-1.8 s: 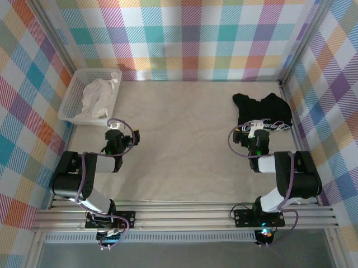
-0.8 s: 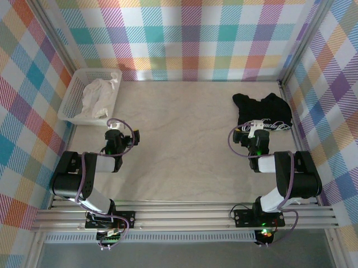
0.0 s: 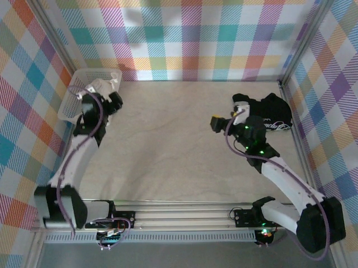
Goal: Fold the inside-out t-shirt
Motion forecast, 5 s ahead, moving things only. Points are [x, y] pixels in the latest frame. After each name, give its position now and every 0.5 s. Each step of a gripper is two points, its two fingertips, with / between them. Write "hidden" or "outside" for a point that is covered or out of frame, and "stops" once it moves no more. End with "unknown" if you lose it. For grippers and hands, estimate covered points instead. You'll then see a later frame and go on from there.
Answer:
white t-shirt: [98, 99] [98, 99] [98, 97] [99, 57] [152, 88] [168, 105] [166, 106] [169, 110] [171, 132] [172, 144] [178, 140]
robot's left gripper: [95, 106]/[113, 96] [84, 110]/[98, 100] [96, 100]/[96, 100] [87, 35]/[88, 35] [135, 56]/[136, 56] [155, 76]/[155, 76] [153, 78]/[154, 78] [143, 87]/[145, 86] [110, 117]/[125, 110] [127, 149]/[142, 144] [136, 159]/[141, 158]
robot's right gripper: [215, 115]/[232, 113] [207, 120]/[224, 118] [206, 121]/[223, 119] [210, 118]/[228, 116] [215, 117]/[235, 115] [203, 136]/[216, 136] [185, 140]/[193, 140] [204, 118]/[204, 118] [217, 109]/[217, 109] [226, 110]/[227, 110] [225, 116]/[225, 116]

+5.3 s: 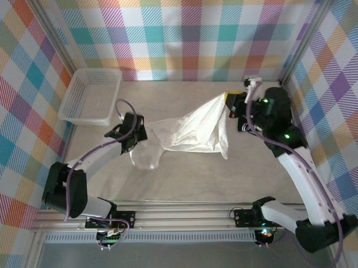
white t-shirt: [186, 133] [172, 122] [170, 140] [167, 140] [170, 130] [175, 119] [174, 129] [163, 142] [163, 142] [163, 140] [166, 133]
robot's left gripper: [138, 132]/[138, 132] [102, 83]/[104, 82] [144, 128]/[160, 127] [187, 155]/[199, 162] [191, 143]/[192, 143] [135, 78]/[136, 78] [146, 93]/[146, 93] [145, 101]/[145, 101] [144, 103]/[144, 103] [142, 103]/[142, 103] [137, 102]/[137, 102]
robot's right gripper: [226, 94]/[226, 94] [232, 92]/[232, 92] [215, 110]/[215, 110] [217, 108]/[217, 108] [222, 107]/[222, 107] [230, 80]/[230, 79] [213, 100]/[214, 100] [199, 139]/[208, 139] [194, 134]/[200, 134] [197, 138]/[201, 138] [206, 117]/[206, 117]

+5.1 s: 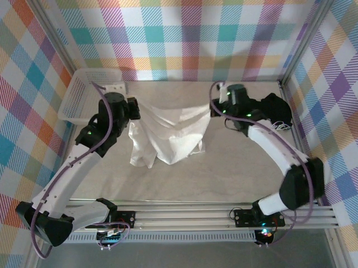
white t-shirt: [167, 132] [167, 104] [169, 106] [169, 84] [178, 115] [178, 128] stops
robot's left gripper: [130, 98]/[131, 98] [58, 77]/[58, 77] [112, 65]/[113, 65] [64, 12]/[64, 12] [133, 153]/[133, 153] [134, 171]/[144, 168] [172, 154]/[185, 162] [184, 159]/[193, 166] [188, 160]/[197, 170] [189, 162]/[197, 169] [188, 158]/[192, 162]
robot's right gripper: [212, 102]/[212, 102] [274, 75]/[274, 75] [232, 67]/[233, 67] [270, 19]/[271, 19] [237, 130]/[238, 130] [235, 138]/[235, 138] [231, 129]/[231, 129] stops

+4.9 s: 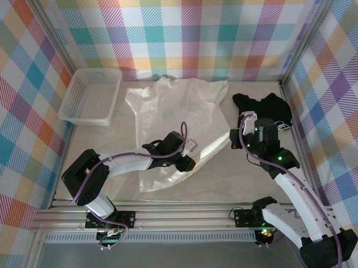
robot's left gripper: [188, 159]/[193, 164] [187, 156]/[188, 156] [185, 137]/[186, 138] [179, 136]/[180, 136] [183, 138]/[183, 138] [190, 130]/[190, 130] [176, 123]/[176, 123] [195, 111]/[195, 111] [188, 102]/[188, 102] [149, 83]/[149, 84] [119, 92]/[120, 92]
robot's right gripper: [231, 130]/[231, 130] [236, 131]/[244, 131] [195, 164]/[202, 157] [178, 162]/[180, 159] [178, 138]/[182, 136] [182, 131]/[187, 128] [183, 131]/[189, 127] [177, 130]/[184, 124] [176, 127]/[186, 118] [182, 129]/[182, 129] [182, 131]/[182, 131]

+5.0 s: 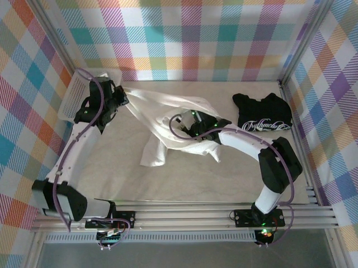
white t-shirt: [172, 124] [175, 126] [174, 125] [170, 131] [174, 133] [182, 117] [186, 131] [183, 121] [180, 116] [178, 138] [183, 150]
robot's left gripper: [119, 92]/[120, 92] [124, 95]/[124, 95] [143, 97]/[143, 97] [118, 102]/[118, 102] [133, 117]/[133, 117] [131, 131]/[136, 128] [150, 126]/[162, 122] [168, 123]/[168, 123] [156, 125]/[156, 125] [138, 136]/[143, 132] [148, 130]/[161, 127]
robot's right gripper: [182, 131]/[182, 131] [179, 132]/[179, 132] [163, 119]/[164, 118] [168, 131]/[168, 131] [176, 98]/[176, 97] [182, 88]/[183, 88] [181, 98]/[181, 97] [174, 87]/[175, 86] [170, 80]/[171, 80] [185, 107]/[186, 107] [191, 141]/[192, 141]

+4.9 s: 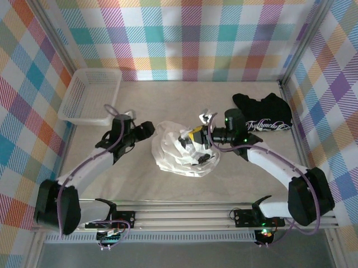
white t-shirt: [183, 150] [182, 151] [180, 139] [174, 101] [181, 136] [182, 135] [179, 134] [176, 132] [172, 139] stops
robot's left gripper: [140, 131]/[152, 126] [163, 131]/[177, 132] [173, 121]/[174, 121] [139, 87]/[139, 87] [144, 146]/[155, 145] [167, 130]/[181, 136] [165, 113]/[166, 113] [147, 89]/[147, 89] [158, 101]/[158, 101] [160, 103]/[160, 103] [146, 108]/[150, 107]
robot's right gripper: [189, 134]/[189, 134] [199, 157]/[199, 157] [206, 132]/[206, 132] [208, 103]/[208, 103] [202, 151]/[202, 151] [205, 151]/[205, 151] [211, 146]/[212, 146] [208, 154]/[208, 154] [192, 143]/[199, 136] [175, 127]/[177, 126] [183, 123]/[183, 123]

